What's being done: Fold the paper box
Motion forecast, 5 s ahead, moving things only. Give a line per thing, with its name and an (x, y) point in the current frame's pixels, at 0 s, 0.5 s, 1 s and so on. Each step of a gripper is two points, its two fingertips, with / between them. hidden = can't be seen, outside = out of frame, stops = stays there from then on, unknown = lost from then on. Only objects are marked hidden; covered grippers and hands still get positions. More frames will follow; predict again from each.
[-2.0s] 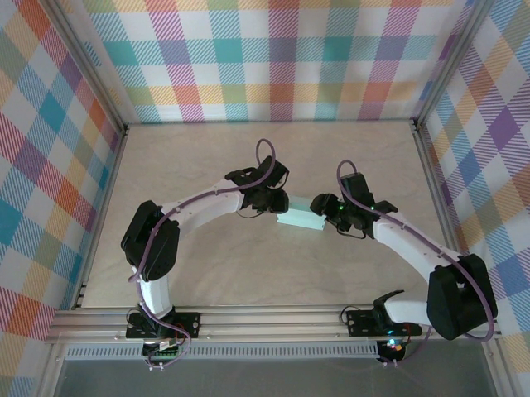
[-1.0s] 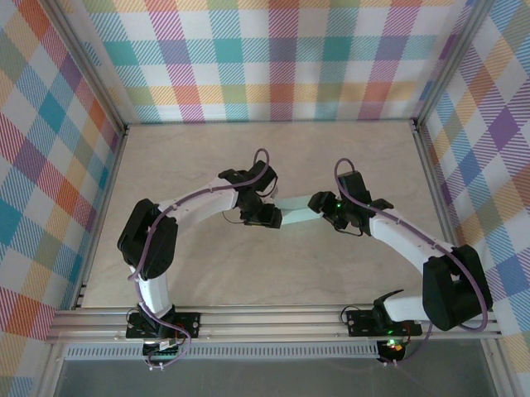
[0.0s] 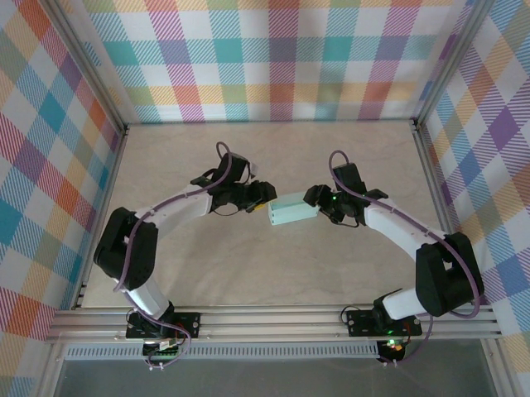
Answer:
robot's right gripper: (307, 200)/(320, 209) (307, 200)/(320, 210) (307, 202)/(317, 209) (306, 198)/(320, 208) (317, 189)/(326, 197) (321, 196)/(321, 196) (317, 198)/(326, 204) (320, 198)/(320, 198) (320, 197)/(320, 197) (315, 198)/(323, 207) (316, 194)/(329, 207)

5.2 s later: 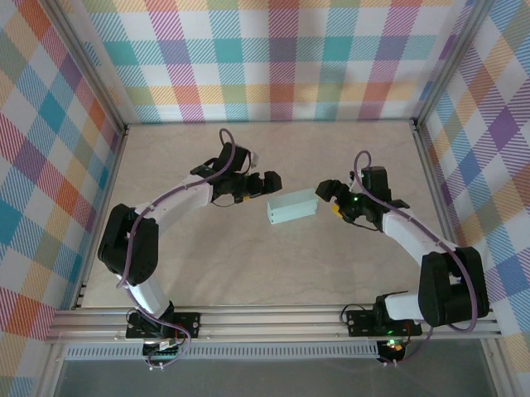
light blue paper box: (292, 206) (292, 206) (292, 206) (290, 204) (286, 198) (278, 192) (274, 190) stops
robot's left gripper: (255, 194)/(278, 187) (267, 189)/(283, 208) (273, 194)/(279, 212) (272, 203)/(274, 213) (265, 198)/(268, 209) (258, 191)/(261, 201) (257, 190)/(261, 205) (250, 187)/(264, 212) (176, 191)/(207, 196) (167, 203)/(196, 202) (168, 199)/(196, 197)
robot's right gripper: (317, 192)/(331, 207) (318, 193)/(333, 209) (318, 194)/(334, 209) (319, 196)/(335, 211) (320, 196)/(336, 211) (320, 198)/(336, 213) (321, 197)/(337, 212) (323, 194)/(342, 209) (347, 190)/(377, 192) stops

